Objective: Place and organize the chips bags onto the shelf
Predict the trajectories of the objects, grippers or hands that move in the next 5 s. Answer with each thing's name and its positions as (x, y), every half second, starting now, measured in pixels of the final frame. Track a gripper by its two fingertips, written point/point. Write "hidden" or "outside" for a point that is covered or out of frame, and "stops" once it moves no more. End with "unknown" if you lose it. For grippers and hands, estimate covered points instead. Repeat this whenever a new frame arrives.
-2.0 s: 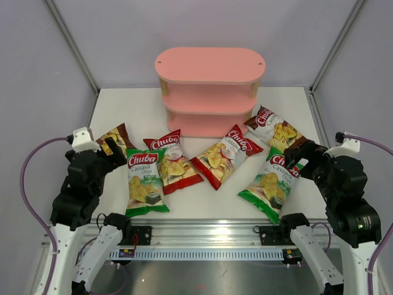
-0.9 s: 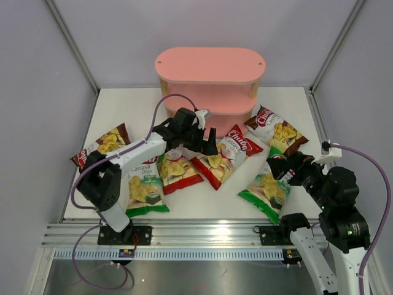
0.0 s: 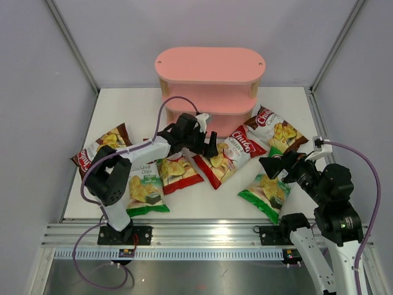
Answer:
red chips bag: (228, 157) (228, 157) (228, 158) (227, 159) (223, 162) (216, 162) (213, 162) stops
robot's left gripper: (202, 147)/(217, 153) (206, 143)/(221, 149) (211, 149)/(225, 154) (210, 157)/(223, 160) (212, 163)/(218, 163) (212, 157)/(212, 157) (198, 161)/(208, 159) (197, 167)/(214, 166) (195, 174)/(213, 173) (208, 177)/(216, 176) (213, 173)/(215, 173)
robot's right gripper: (261, 158)/(278, 158) (259, 159)/(276, 159) (257, 160)/(273, 158) (257, 158)/(273, 157) (257, 159)/(272, 158) (251, 161)/(266, 163) (251, 162)/(265, 164) (250, 162)/(265, 165) (250, 163)/(265, 165) (250, 162)/(265, 164) (247, 164)/(261, 166)

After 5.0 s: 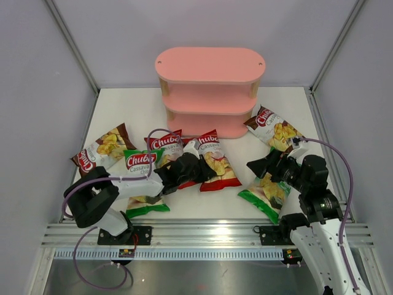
red chips bag: (211, 161) (213, 150) (225, 150) (233, 149) (239, 140) (236, 101) (220, 63) (207, 60) (195, 56) (185, 53) (185, 53)
robot's left gripper: (214, 173)/(215, 173) (216, 164)/(218, 164) (224, 167)/(225, 168) (220, 167)/(226, 169) (181, 155)/(199, 158) (146, 159)/(170, 162) (133, 162)/(158, 166) (130, 162)/(155, 165) (130, 162)/(155, 165) (130, 162)/(155, 165) (138, 163)/(162, 165)
robot's right gripper: (248, 163)/(262, 166) (239, 168)/(250, 172) (235, 170)/(243, 172) (239, 170)/(240, 170) (243, 161)/(245, 160) (241, 123)/(243, 123) (226, 79)/(227, 80) (194, 67)/(196, 69) (190, 66)/(195, 69) (191, 63)/(201, 70) (203, 63)/(220, 69)

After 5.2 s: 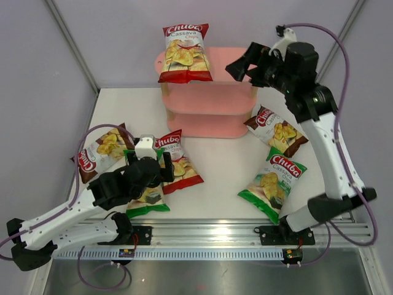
red chips bag: (173, 162) (173, 162) (175, 161) (179, 161) (183, 163) (193, 164) (197, 162) (200, 160) (212, 158) (238, 139) (255, 96)
robot's left gripper: (150, 166)/(173, 166) (159, 170)/(180, 167) (163, 172)/(182, 168) (176, 171)/(185, 169) (185, 173)/(190, 172) (193, 174)/(197, 173) (197, 172)/(201, 172) (199, 170)/(203, 171) (183, 167)/(196, 168) (151, 168)/(172, 168) (153, 170)/(175, 174)
robot's right gripper: (228, 68)/(247, 72) (249, 122)/(268, 120) (242, 132)/(259, 129) (240, 133)/(257, 130) (235, 149)/(250, 147) (225, 174)/(235, 174) (215, 183)/(222, 184) (213, 179)/(217, 179) (217, 176)/(218, 175) (236, 166)/(239, 165) (253, 130)/(257, 129)

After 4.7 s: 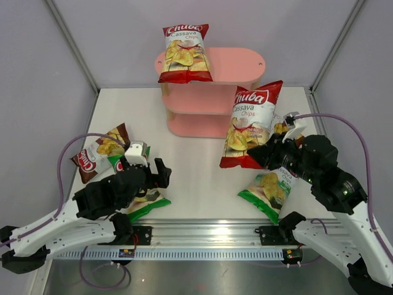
red chips bag: (251, 127) (258, 75) (262, 50) (250, 48) (238, 51) (234, 52) stops
green chips bag: (138, 183) (138, 183) (138, 183) (138, 183) (138, 183) (138, 183) (138, 183) (138, 183) (140, 183) (142, 183) (165, 179)
robot's left gripper: (148, 167)/(170, 169) (160, 176)/(181, 181) (162, 177)/(181, 183) (163, 177)/(182, 183) (163, 176)/(182, 182) (163, 176)/(182, 182) (162, 176)/(181, 183) (149, 172)/(171, 173) (120, 177)/(141, 167) (136, 189)/(153, 178) (162, 183)/(180, 174)
robot's right gripper: (249, 150)/(252, 149) (256, 103)/(261, 103) (266, 67)/(268, 68) (255, 59)/(255, 61) (243, 63)/(243, 65) (240, 65)/(242, 70) (243, 61)/(251, 70) (258, 66)/(275, 75) (267, 106)/(286, 109) (254, 120)/(266, 120) (254, 119)/(267, 119)

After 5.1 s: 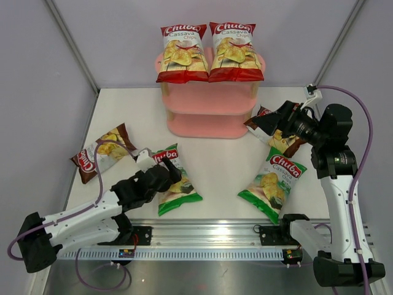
green chips bag: (170, 179) (170, 179) (175, 182) (176, 181) (171, 180) (168, 172) (170, 161) (175, 155) (178, 155) (197, 135) (208, 119)
robot's left gripper: (162, 180)/(179, 170) (145, 178)/(160, 166) (155, 178)/(168, 168) (161, 174)/(172, 166) (163, 169)/(167, 165) (159, 160)/(161, 155) (161, 151)/(163, 147) (168, 146)/(168, 143) (169, 147)/(169, 145) (163, 158)/(170, 155) (136, 157)/(151, 153)
robot's right gripper: (254, 119)/(267, 119) (253, 120)/(265, 120) (249, 125)/(258, 124) (247, 127)/(255, 127) (239, 141)/(241, 146) (196, 182)/(204, 183) (186, 186)/(195, 185) (184, 180)/(191, 174) (187, 178)/(192, 174) (202, 155)/(206, 153) (210, 134)/(213, 135)

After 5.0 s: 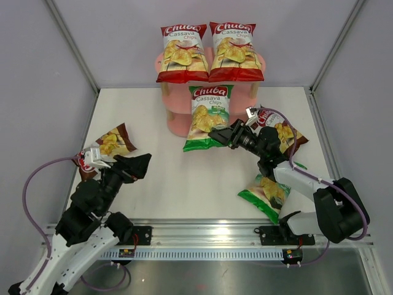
green chips bag: (209, 118) (203, 100) (198, 92) (199, 92) (199, 91) (194, 88) (188, 90) (186, 88) stops
robot's left gripper: (135, 157)/(149, 153) (117, 163)/(138, 163) (115, 166)/(135, 169) (116, 166)/(136, 170) (115, 167)/(136, 171) (115, 167)/(136, 171) (116, 167)/(136, 171) (115, 167)/(135, 172) (115, 167)/(135, 172) (116, 167)/(136, 172) (124, 164)/(145, 169)
robot's right gripper: (210, 133)/(213, 134) (204, 115)/(207, 117) (198, 104)/(201, 109) (200, 104)/(207, 113) (207, 109)/(211, 113) (201, 103)/(205, 106) (197, 104)/(200, 107) (195, 102)/(199, 106) (194, 101)/(198, 105) (200, 106)/(207, 112) (226, 113)/(240, 120)

